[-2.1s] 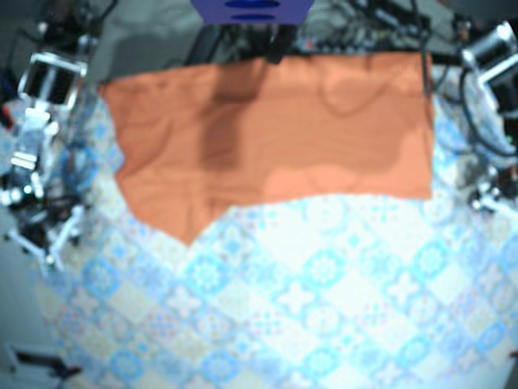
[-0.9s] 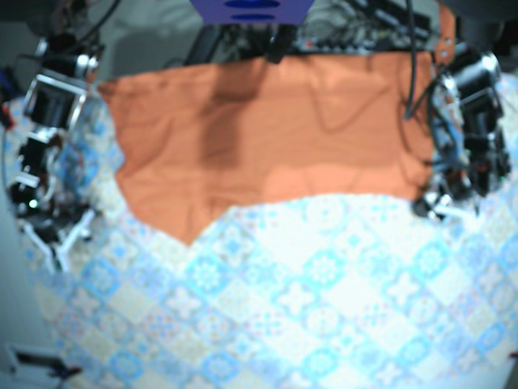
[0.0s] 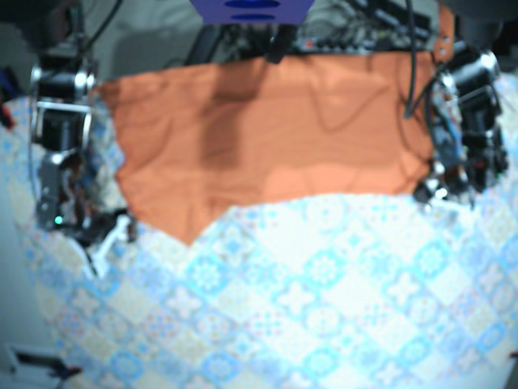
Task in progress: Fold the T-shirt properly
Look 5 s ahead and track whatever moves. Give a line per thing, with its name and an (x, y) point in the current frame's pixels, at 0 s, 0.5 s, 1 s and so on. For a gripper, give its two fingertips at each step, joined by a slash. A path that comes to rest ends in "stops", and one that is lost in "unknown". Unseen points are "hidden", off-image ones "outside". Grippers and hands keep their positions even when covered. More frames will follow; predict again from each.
robot's left gripper: (407, 192)/(407, 193) (411, 191)/(411, 192) (411, 191)/(411, 192) (411, 191)/(411, 191) (411, 190)/(411, 190) (413, 185)/(413, 185) (413, 183)/(413, 184) (417, 175)/(416, 175) (425, 161)/(424, 161) (426, 153)/(425, 153) (432, 170)/(425, 172)
robot's right gripper: (140, 226)/(122, 229) (156, 213)/(133, 218) (175, 209)/(152, 214) (168, 212)/(162, 213) (166, 213)/(165, 213) (166, 213)/(165, 213) (164, 223)/(163, 223) (154, 210)/(153, 210) (146, 194)/(145, 194) (141, 178)/(140, 178) (143, 176)/(142, 177)

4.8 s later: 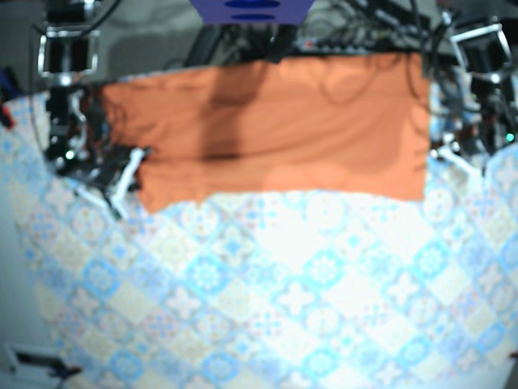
orange T-shirt: (262, 131) (262, 131) (262, 131) (262, 131) (262, 131) (262, 131) (262, 131) (263, 129) (265, 123) (266, 118) (266, 113)
robot's left gripper: (426, 150)/(425, 150) (423, 185)/(414, 190) (408, 189)/(399, 194) (415, 177)/(406, 182) (408, 182)/(399, 187) (400, 185)/(399, 186) (402, 184)/(401, 184) (411, 171)/(410, 171) (425, 160)/(424, 160) (427, 145)/(427, 145) (425, 130)/(424, 130)
robot's right gripper: (142, 177)/(141, 177) (143, 177)/(143, 177) (143, 176)/(142, 177) (143, 176)/(143, 177) (143, 175)/(142, 176) (143, 175)/(142, 176) (143, 175)/(142, 176) (143, 181)/(142, 182) (146, 160)/(145, 160) (144, 155)/(144, 155) (135, 146)/(134, 146)

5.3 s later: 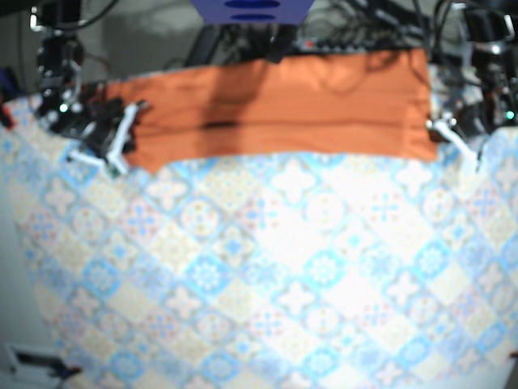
robot's left gripper: (425, 129)/(424, 129) (423, 118)/(422, 118) (423, 118)/(422, 118) (422, 112)/(421, 112) (422, 111)/(421, 111) (422, 103)/(421, 103) (417, 100)/(416, 100) (417, 98)/(416, 98) (420, 98)/(410, 98) (421, 98)/(411, 98) (431, 98)/(413, 98)
robot's right gripper: (134, 139)/(133, 140) (134, 138)/(133, 138) (134, 137)/(133, 138) (134, 135)/(133, 136) (132, 130)/(131, 131) (131, 124)/(130, 124) (132, 116)/(131, 117) (132, 109)/(130, 111) (136, 108)/(125, 115) (122, 118)/(110, 125) (120, 121)/(108, 128)

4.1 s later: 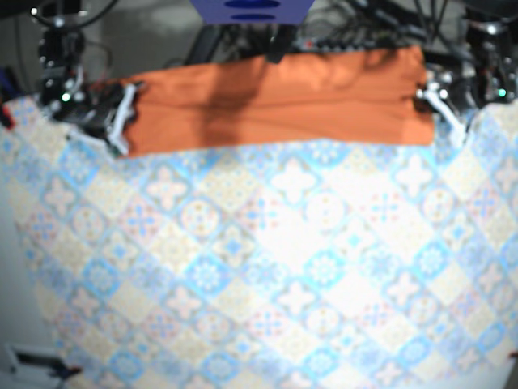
robot's left gripper: (420, 98)/(410, 98) (425, 99)/(414, 98) (431, 98)/(413, 98) (431, 98)/(413, 97) (437, 99)/(416, 98) (444, 103)/(423, 101) (444, 102)/(423, 100) (447, 103)/(415, 96) (440, 91)/(416, 89) (436, 90)/(414, 92) (423, 102)/(401, 103)
robot's right gripper: (136, 111)/(125, 118) (120, 121)/(109, 128) (119, 121)/(108, 128) (120, 125)/(108, 132) (98, 132)/(86, 137) (95, 132)/(83, 138) (92, 138)/(80, 143) (81, 141)/(68, 145) (66, 143)/(53, 144) (70, 143)/(57, 144) (70, 142)/(57, 143)

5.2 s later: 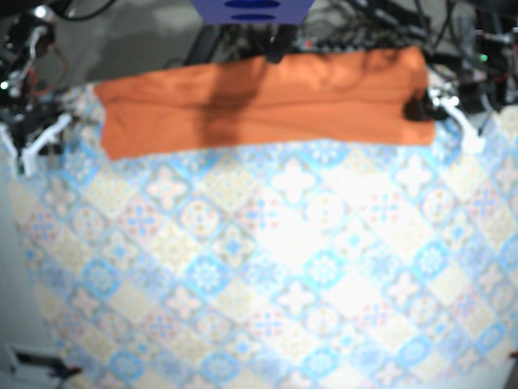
orange T-shirt: (265, 104) (265, 104) (265, 104) (255, 105) (245, 106) (236, 108) (223, 109) (210, 111) (203, 111) stops
robot's left gripper: (421, 102)/(399, 103) (417, 100)/(395, 101) (413, 99)/(391, 98) (400, 90)/(391, 89) (361, 79)/(360, 79) (326, 113)/(325, 111) (273, 114)/(272, 112) (255, 126)/(254, 124) (236, 129)/(235, 127) (229, 116)/(228, 114) (229, 116)/(228, 112)
robot's right gripper: (70, 142)/(57, 143) (69, 142)/(57, 143) (70, 140)/(57, 141) (70, 140)/(57, 141) (72, 140)/(59, 141) (78, 137)/(66, 138) (79, 135)/(67, 136) (91, 131)/(78, 131) stops

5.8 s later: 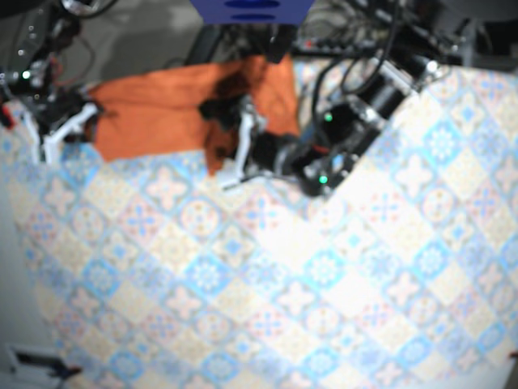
robot's left gripper: (221, 138)/(206, 102) (200, 132)/(185, 98) (207, 140)/(191, 107) (269, 160)/(251, 133) (294, 173)/(277, 144) (296, 140)/(280, 111) (276, 120)/(263, 90) (286, 118)/(271, 91) (272, 116)/(259, 92) (265, 112)/(256, 95) (234, 106)/(233, 105)

